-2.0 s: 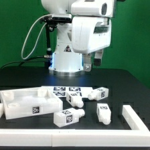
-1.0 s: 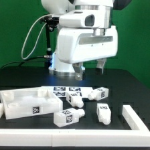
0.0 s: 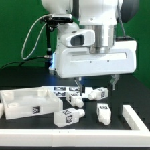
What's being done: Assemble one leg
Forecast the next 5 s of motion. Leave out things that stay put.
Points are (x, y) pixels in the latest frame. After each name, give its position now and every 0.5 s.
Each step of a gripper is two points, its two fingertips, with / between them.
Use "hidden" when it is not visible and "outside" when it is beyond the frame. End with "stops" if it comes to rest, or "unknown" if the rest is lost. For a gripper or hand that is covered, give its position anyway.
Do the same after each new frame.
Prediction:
white table leg: (104, 113) (104, 113) (104, 113) (105, 113) (106, 110) (114, 91) (118, 94) (122, 98) (124, 99) stops
gripper: (85, 92)/(108, 90) (87, 100)/(111, 98) (96, 111)/(118, 108) (103, 112)/(113, 110) (105, 105)/(114, 104) (111, 89)/(121, 88) (121, 92)/(129, 91) (122, 99)/(131, 98) (106, 84)/(125, 82) (88, 83)/(108, 81) (73, 95)/(93, 92)

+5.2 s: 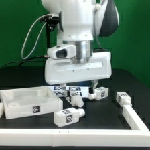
white table leg: (75, 99) (75, 99) (75, 99) (73, 98) (69, 96) (65, 95) stops
gripper: (68, 97)/(88, 94) (66, 98)/(86, 95) (64, 102)/(81, 99) (69, 101)/(77, 100) (62, 93)/(70, 92) (61, 96)/(69, 95) (66, 87)/(83, 85) (71, 89)/(91, 86) (71, 91)/(92, 88) (71, 92)/(94, 89) (62, 99)/(85, 99)

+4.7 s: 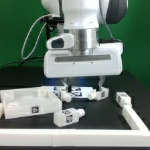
white table leg: (68, 117) (68, 117) (68, 117) (70, 118) (79, 95) (79, 84) (74, 82) (76, 84) (81, 91) (80, 95) (82, 96)
gripper: (71, 92)/(95, 90) (63, 99)/(85, 100) (60, 111)/(79, 115) (64, 116)/(76, 120) (73, 101)/(82, 102) (77, 86)/(86, 86) (70, 81)/(79, 81) (71, 83)/(80, 83) (76, 91)/(84, 91) (77, 95)/(85, 95) (75, 95)/(89, 95)

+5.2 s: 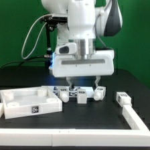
white square tabletop: (30, 102) (30, 102) (30, 102) (30, 102) (30, 102) (31, 101) (36, 98) (55, 92) (89, 105) (94, 110) (101, 118)
gripper: (74, 90)/(92, 90) (57, 80)/(77, 78) (22, 83)/(44, 82) (15, 87)/(36, 84) outside/(15, 101) outside/(14, 103) (4, 103)/(6, 102) (21, 91)/(23, 91) (60, 106)/(62, 106) (61, 108)/(62, 108) (68, 119)/(70, 119)

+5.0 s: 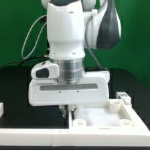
white table leg: hidden hidden (82, 96) (82, 96) (82, 96) (82, 96) (82, 96) (82, 96) (82, 96) (82, 95) (88, 85)
gripper: (68, 119)/(70, 119) (69, 121)/(70, 121) (65, 108)/(77, 108) (62, 93)/(85, 92) (71, 87)/(93, 87) (71, 89)/(92, 89) (72, 90)/(93, 90) (73, 94)/(93, 95) (72, 96)/(92, 97) (75, 96)/(89, 97) (83, 86)/(92, 86)

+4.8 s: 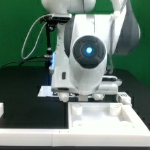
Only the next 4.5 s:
white table leg: (83, 94) (96, 72) (101, 75) (107, 79) (115, 88) (125, 94) (125, 98) (124, 103) (129, 105) (129, 107)
gripper: (78, 95)/(87, 96) (92, 71)/(101, 71) (97, 72)/(107, 72) (107, 71)/(118, 70) (107, 78)/(119, 77) (117, 83)/(129, 82) (117, 87)/(129, 87) (117, 90)/(129, 89) (123, 93)/(134, 92) (122, 97)/(133, 96)

